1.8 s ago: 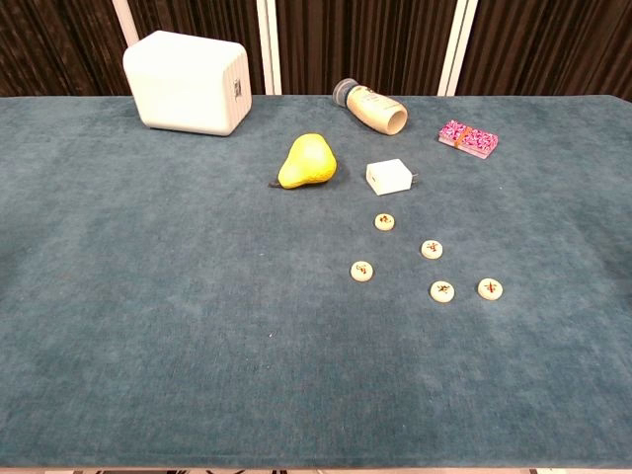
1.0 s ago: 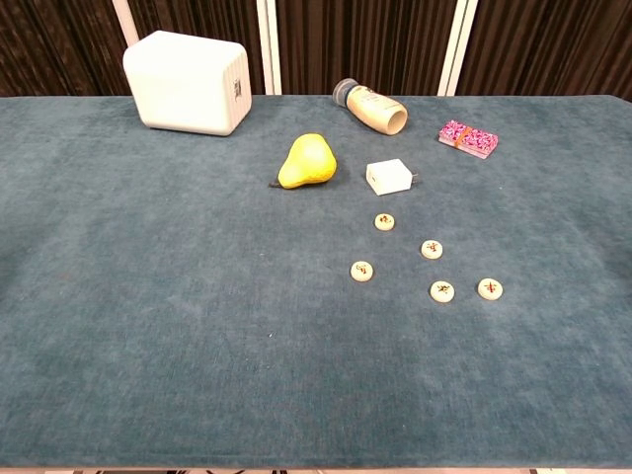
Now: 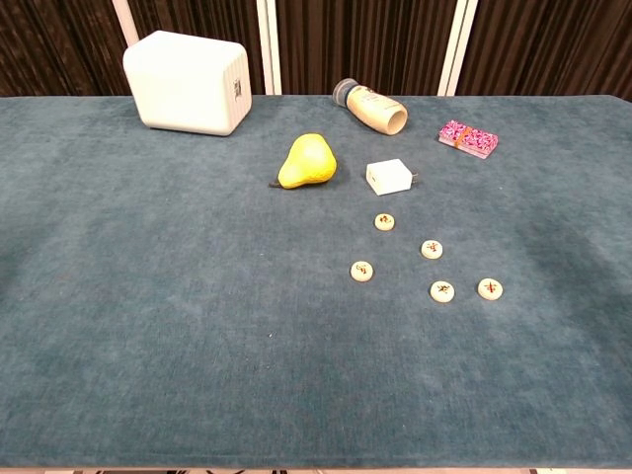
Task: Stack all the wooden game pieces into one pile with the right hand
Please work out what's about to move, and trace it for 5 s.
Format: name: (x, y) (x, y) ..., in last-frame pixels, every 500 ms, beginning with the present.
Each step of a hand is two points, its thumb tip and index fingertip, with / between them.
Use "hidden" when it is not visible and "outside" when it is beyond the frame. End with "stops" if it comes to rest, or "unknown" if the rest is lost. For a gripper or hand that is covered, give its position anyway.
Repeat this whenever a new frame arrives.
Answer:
round wooden game piece: (361, 271) (361, 271) (361, 271) (361, 271) (361, 271) (361, 271) (362, 271) (363, 271) (362, 273) (393, 246) (443, 255)
right hand: outside (517, 246)/(479, 176) (381, 267)/(357, 212) (367, 280)/(352, 240) (361, 275)/(352, 250) (358, 272)/(354, 258) (359, 270)/(351, 253) (365, 279)/(357, 261) (363, 282)/(355, 262) (397, 257)/(386, 234) (449, 267)/(435, 243)

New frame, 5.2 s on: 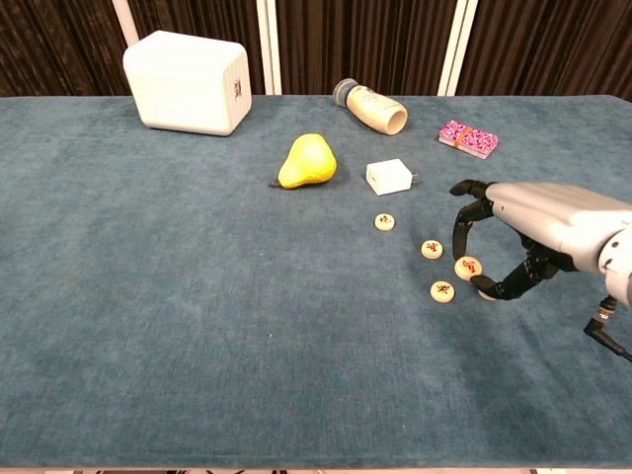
round wooden game piece: (468, 268) (459, 287) (453, 289) (451, 287) (449, 284) (449, 283) (449, 283) (449, 284) (449, 284) (449, 286) (447, 289)
right hand: (474, 280)/(459, 256) (464, 298)/(451, 276) (457, 300)/(445, 278) (453, 298)/(440, 278) (447, 301)/(434, 280) (449, 290)/(433, 267) (465, 285)/(444, 255) (478, 292)/(454, 258) (476, 303)/(454, 271) (475, 307)/(455, 277) (472, 308)/(452, 279)

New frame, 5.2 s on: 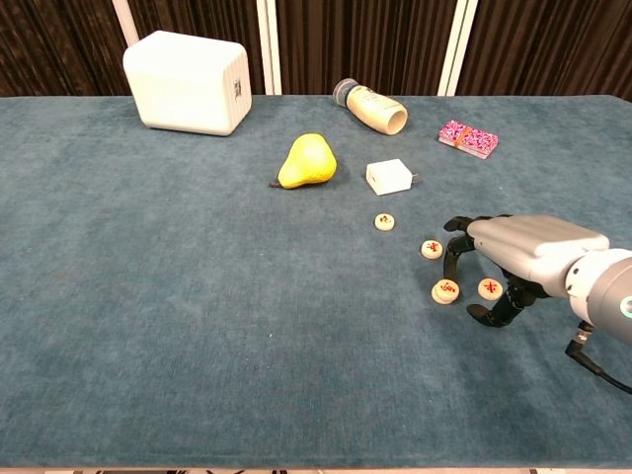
round wooden game piece: (384, 222) (384, 222) (384, 222) (384, 222) (384, 222) (384, 222) (384, 222) (384, 223) (383, 220) (391, 213) (428, 232)
right hand: (470, 309)/(450, 279) (479, 260)/(450, 206) (427, 221)/(398, 160) (398, 224)/(382, 182) (389, 226)/(380, 194) (391, 230)/(384, 203) (389, 230)/(385, 208) (387, 230)/(383, 211) (385, 229)/(381, 210) (394, 223)/(388, 201) (434, 244)/(422, 219)

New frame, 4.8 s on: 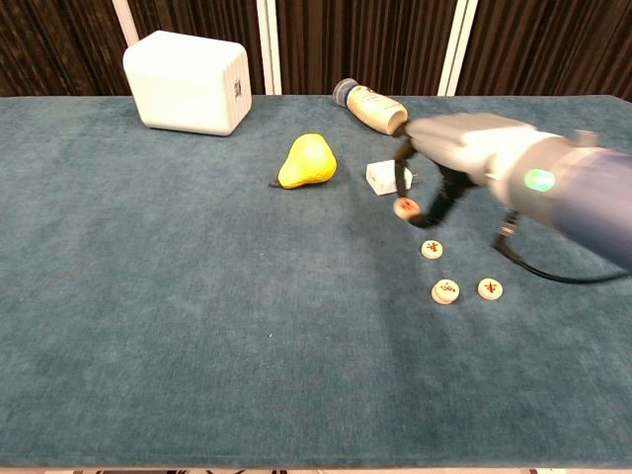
round wooden game piece: (407, 208) (460, 269) (456, 278) (450, 281) (447, 282) stops
right hand: (412, 219)/(402, 195) (468, 282)/(453, 255) (464, 290)/(450, 264) (457, 293)/(444, 268) (453, 293)/(441, 270) (454, 293)/(442, 270) (454, 296)/(442, 273) (454, 297)/(440, 273) (459, 286)/(437, 254) (460, 247)/(435, 212) (446, 242)/(421, 203)

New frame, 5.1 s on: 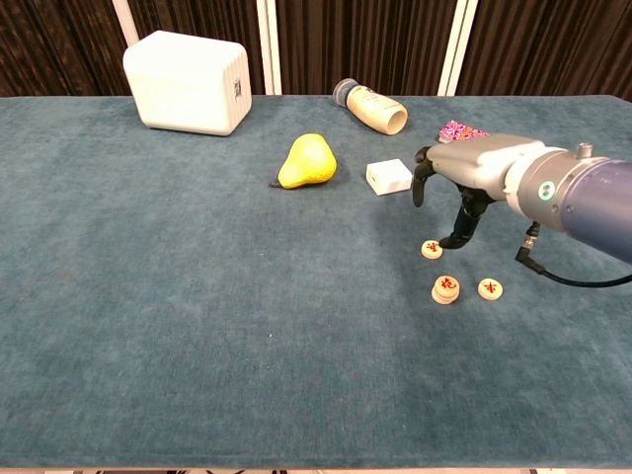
round wooden game piece: (432, 249) (432, 249) (432, 249) (432, 249) (432, 249) (430, 249) (426, 235) (475, 239) (483, 276) (451, 277) (443, 276)
right hand: (442, 243)/(418, 203) (436, 257)/(417, 223) (443, 258)/(428, 228) (437, 260)/(427, 232) (437, 260)/(430, 236) (436, 259)/(429, 237) (431, 246)/(423, 223) (483, 252)/(472, 225) (491, 290)/(479, 262) (459, 290)/(448, 262) (450, 288)/(441, 261)

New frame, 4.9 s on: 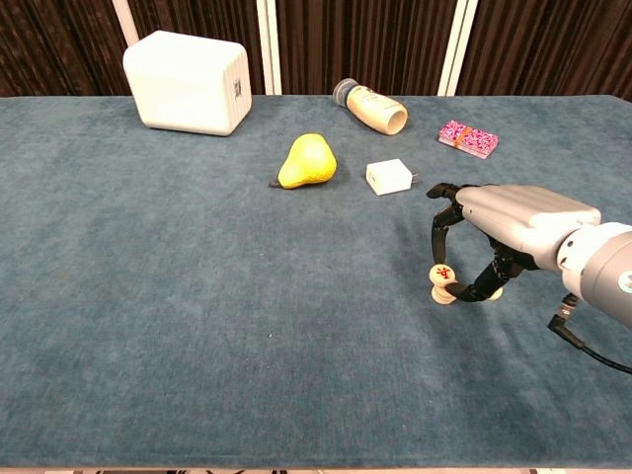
round wooden game piece: (442, 276) (447, 276) (450, 285) stops
round wooden game piece: (490, 289) (490, 289) (490, 289) (490, 289) (490, 289) (490, 289) (490, 289) (490, 289) (489, 287) (485, 285) (487, 262)
right hand: (448, 287)/(439, 261) (454, 288)/(445, 263) (457, 297)/(447, 272) (459, 296)/(449, 271) (458, 294)/(446, 270) (460, 290)/(446, 266) (489, 288)/(473, 261) (499, 299)/(484, 274) (496, 298)/(486, 275) (491, 296)/(481, 273) (494, 274)/(483, 249)

